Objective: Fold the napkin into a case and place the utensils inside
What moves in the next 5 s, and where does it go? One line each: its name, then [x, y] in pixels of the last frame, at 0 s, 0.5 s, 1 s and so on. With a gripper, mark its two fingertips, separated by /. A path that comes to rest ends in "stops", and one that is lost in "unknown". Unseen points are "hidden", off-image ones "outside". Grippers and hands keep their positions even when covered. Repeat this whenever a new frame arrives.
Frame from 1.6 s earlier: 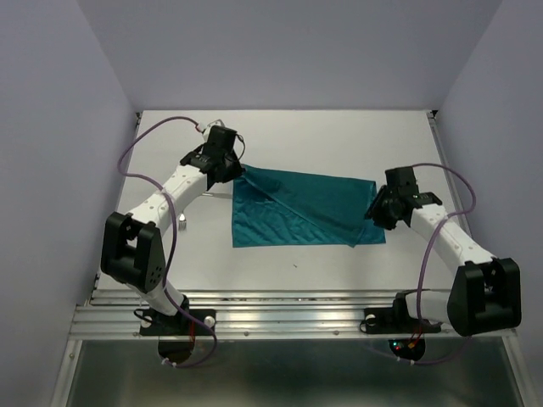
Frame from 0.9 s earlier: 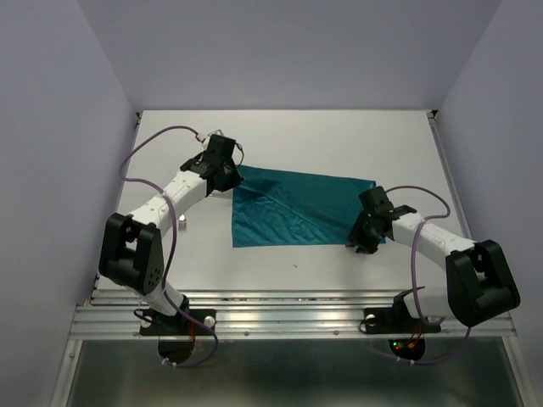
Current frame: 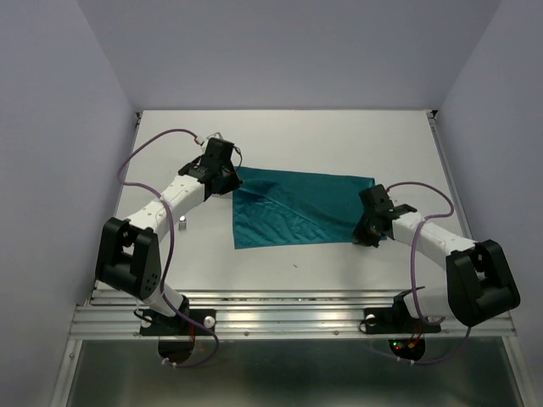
teal cloth napkin: [305, 209] [305, 209] [305, 207] [306, 192] [307, 188] [308, 197] [310, 205] [310, 211] stops
robot's left gripper: [237, 185]/[237, 185] [237, 185]/[237, 185] [238, 181]/[238, 181] [234, 134]/[234, 134] [237, 133]/[237, 133] [234, 164]/[234, 164] [245, 202]/[245, 202] [239, 217]/[239, 217] [234, 231]/[234, 231] stops
robot's right gripper: [355, 241]/[355, 241] [357, 231]/[357, 231] [360, 213]/[360, 213] [368, 124]/[368, 124] [361, 114]/[361, 114] [379, 158]/[379, 158] [385, 205]/[385, 205] [390, 211]/[390, 211] [384, 233]/[384, 233] [384, 234]/[384, 234] [386, 229]/[386, 229]

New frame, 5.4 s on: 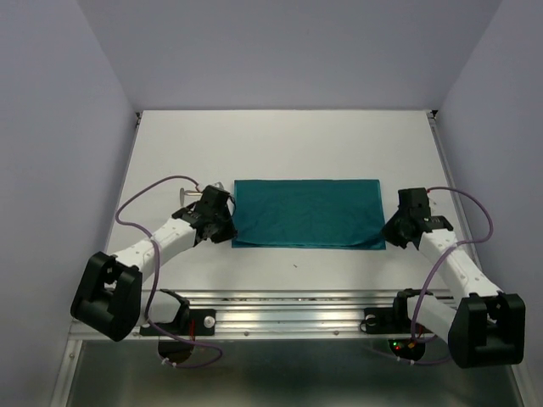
robot's left gripper: [235, 236]/[235, 236] [235, 239]/[235, 239] [230, 210]/[246, 205] [255, 187]/[264, 185] [273, 182]/[281, 179] [272, 184]/[280, 182] [272, 183]/[280, 181] [251, 180]/[259, 177] [239, 179]/[246, 176] [228, 175]/[237, 172] [230, 189]/[240, 186]
robot's right gripper: [383, 236]/[383, 236] [380, 236]/[386, 241] [380, 212]/[386, 217] [351, 182]/[351, 182] [308, 186]/[308, 186] [322, 182]/[322, 182] [375, 184]/[375, 184] [376, 184]/[376, 184] [376, 184]/[376, 184] [382, 184]/[387, 187] [371, 215]/[381, 220]

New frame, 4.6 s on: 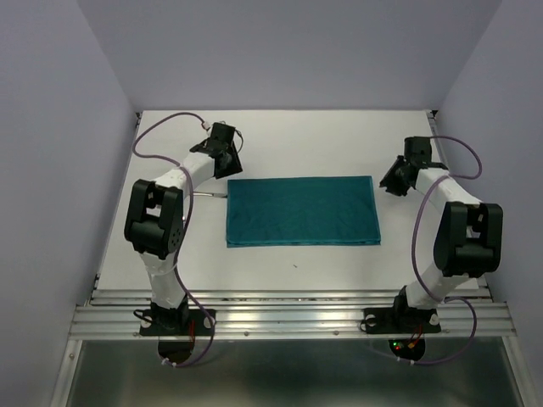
teal cloth napkin: [303, 212] [303, 212] [304, 212] [306, 212] [309, 211] [311, 211] [311, 211] [310, 209] [289, 209] stops
robot's left gripper: [228, 174]/[237, 171] [229, 189]/[239, 187] [225, 196]/[235, 194] [223, 201]/[233, 198] [244, 193]/[251, 191] [313, 168]/[316, 168] [316, 182]/[317, 181] [316, 181]/[317, 180] [314, 181]/[315, 181] [305, 176]/[308, 176] [260, 183]/[263, 182]
robot's right gripper: [382, 186]/[387, 190] [371, 215]/[381, 220] [368, 208]/[376, 211] [374, 208]/[374, 208] [380, 202]/[380, 202] [378, 203]/[378, 203] [377, 198]/[377, 198] [366, 182]/[366, 182] [313, 188]/[313, 188] stops

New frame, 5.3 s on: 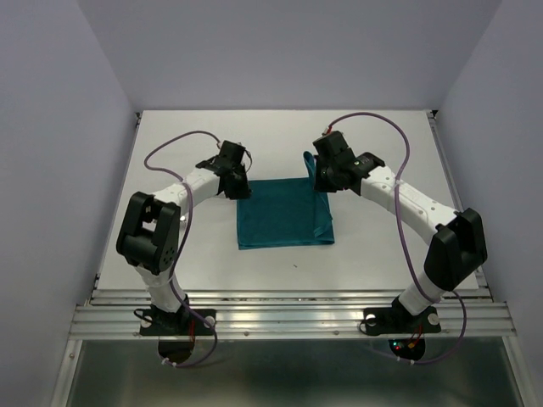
teal cloth napkin: [288, 209] [292, 210] [297, 211] [302, 212] stops
robot's left gripper: [245, 197]/[248, 196] [233, 214]/[235, 213] [254, 213]/[255, 213] [269, 214]/[270, 213] [262, 214]/[263, 214] [254, 215]/[255, 214] [268, 210]/[269, 209] [272, 206]/[273, 206] [257, 208]/[258, 207] [252, 208]/[254, 207] [260, 192]/[261, 191]
robot's right gripper: [317, 187]/[317, 187] [318, 185]/[318, 185] [312, 180]/[312, 180] [294, 190]/[294, 190] [287, 198]/[287, 198] [278, 201]/[278, 201] [274, 202]/[274, 202] [272, 199]/[272, 199] [272, 206]/[272, 206] [261, 207]/[278, 204] [295, 215]/[297, 215]

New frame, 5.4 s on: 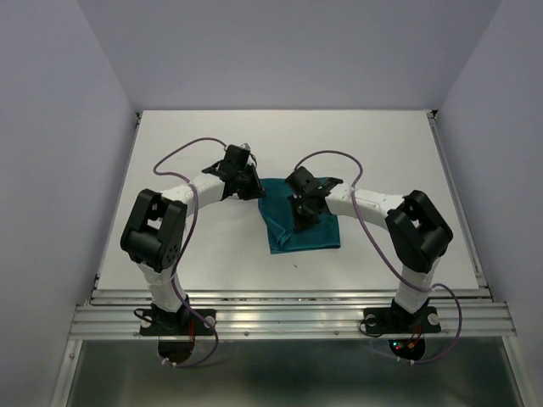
robot's left gripper: [263, 195]/[265, 194] [255, 189]/[257, 188] [245, 191]/[247, 190] [264, 186]/[266, 186] [267, 182]/[268, 182] [263, 183]/[265, 182] [257, 185]/[258, 185] [264, 236]/[265, 235] [261, 240]/[262, 239] [251, 229]/[253, 229] [208, 214]/[212, 212]
robot's right gripper: [294, 231]/[295, 231] [280, 242]/[281, 241] [270, 240]/[271, 239] [325, 193]/[326, 193] [328, 183]/[329, 183] [332, 182]/[333, 182] [321, 233]/[322, 233] [324, 241]/[325, 242] [328, 242]/[329, 243] [310, 228]/[314, 229] [256, 248]/[264, 244]

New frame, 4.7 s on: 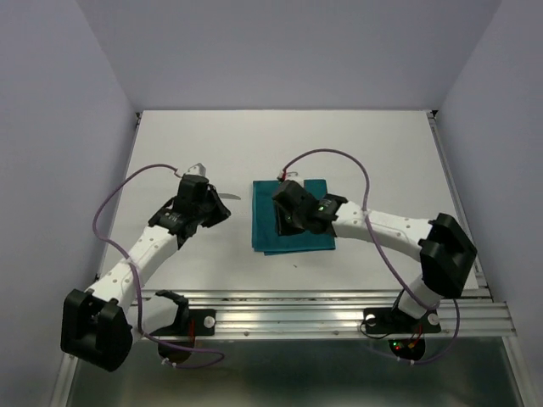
robot's left gripper: [225, 214]/[228, 212] [205, 220]/[210, 217] [205, 221]/[210, 218] [206, 222]/[210, 219] [206, 222]/[211, 219] [206, 222]/[211, 219] [207, 223]/[212, 219] stops
robot's right gripper: [277, 228]/[285, 226] [249, 253]/[258, 247] [252, 250]/[259, 244] [257, 245]/[257, 245] [260, 223]/[260, 223] [284, 205]/[284, 205] [302, 192]/[302, 192] [314, 187]/[314, 187] [318, 187]/[318, 187] stops

